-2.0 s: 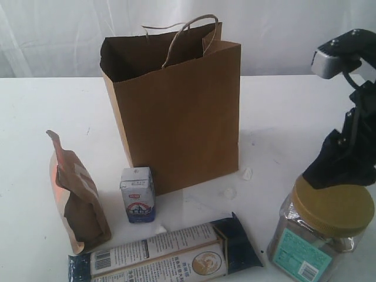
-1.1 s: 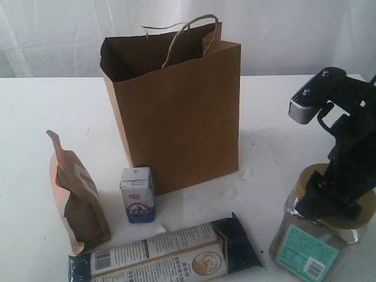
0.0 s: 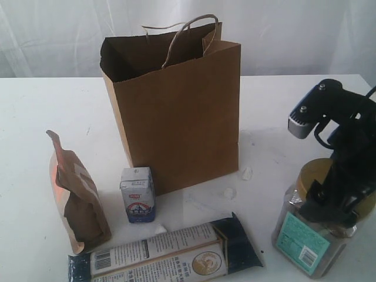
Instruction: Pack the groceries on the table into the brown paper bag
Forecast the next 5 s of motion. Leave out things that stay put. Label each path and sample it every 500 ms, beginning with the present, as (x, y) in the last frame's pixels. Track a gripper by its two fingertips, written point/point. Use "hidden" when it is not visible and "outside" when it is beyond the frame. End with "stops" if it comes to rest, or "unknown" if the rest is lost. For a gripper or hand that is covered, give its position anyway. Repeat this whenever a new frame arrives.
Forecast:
clear nut jar with yellow lid: (324, 219) (324, 220) (324, 220) (316, 184) (299, 143) (242, 81) (163, 9) (142, 15) (113, 9) (151, 9) (158, 22)
robot's right gripper: (306, 214)/(337, 164) (310, 223)/(339, 172) (309, 213)/(340, 167) (315, 218)/(346, 171) (282, 116)/(325, 78) outside outside outside outside outside outside

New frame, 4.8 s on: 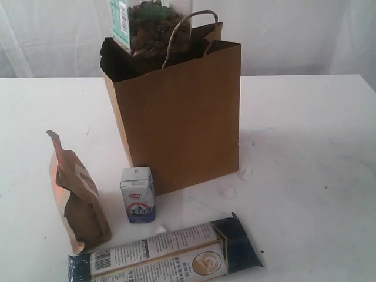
clear nut jar with yellow lid: (152, 15) (167, 34) (168, 48) (169, 61) (169, 74) (168, 83) hidden hidden hidden hidden hidden
robot's right gripper: outside outside outside (130, 26)/(172, 0) (126, 42)/(166, 15) (125, 48)/(165, 21) (130, 40)/(170, 9) (129, 30)/outside outside outside (370, 54)/outside

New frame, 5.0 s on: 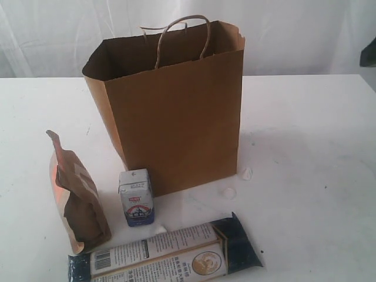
robot's left gripper: outside outside outside outside outside outside outside outside (50, 82)/(53, 82) (65, 78)/(95, 77) (53, 98)/(111, 88)
robot's right gripper: (370, 54)/outside outside outside outside outside outside outside stops

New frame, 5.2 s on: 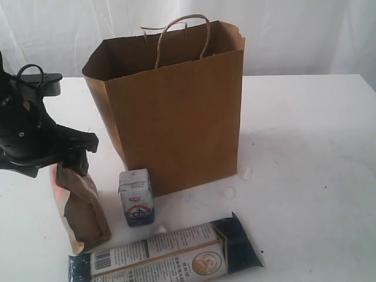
brown pouch with orange label: (78, 197) (54, 150) (42, 94) hidden (125, 15) (131, 35) (135, 51) (134, 61) stops
robot's left gripper: (62, 127)/(109, 120) (66, 103)/(76, 103) outside outside outside outside outside outside outside outside outside

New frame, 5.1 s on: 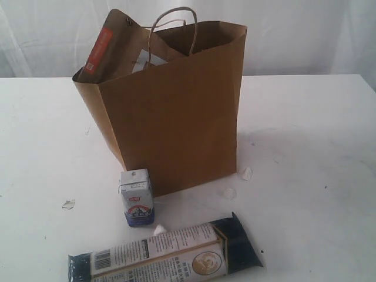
small white and blue milk carton: (137, 198) (137, 198) (137, 198) (137, 198) (137, 198) (137, 198) (137, 198) (137, 198) (135, 198) (124, 184) (92, 136)
robot's left gripper: outside outside (40, 180)/(42, 180) (92, 129)/(95, 129) (109, 141)/(151, 160) (101, 133)/(155, 137) (111, 133)/(163, 131) (125, 133)/(177, 130) (135, 143)/(167, 145) (126, 125)/(160, 133) (77, 78)/(110, 87)

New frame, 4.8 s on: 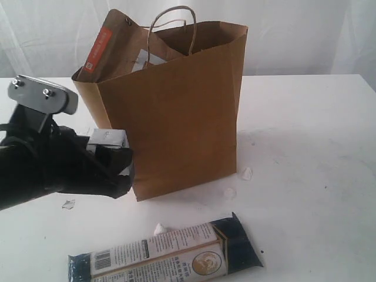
small white and blue milk carton: (110, 161) (66, 98) hidden (143, 11) (119, 1) (160, 9) (178, 33) hidden hidden hidden hidden
robot's left gripper: (85, 100)/(122, 105) outside/(1, 4) outside outside outside outside outside outside outside outside outside

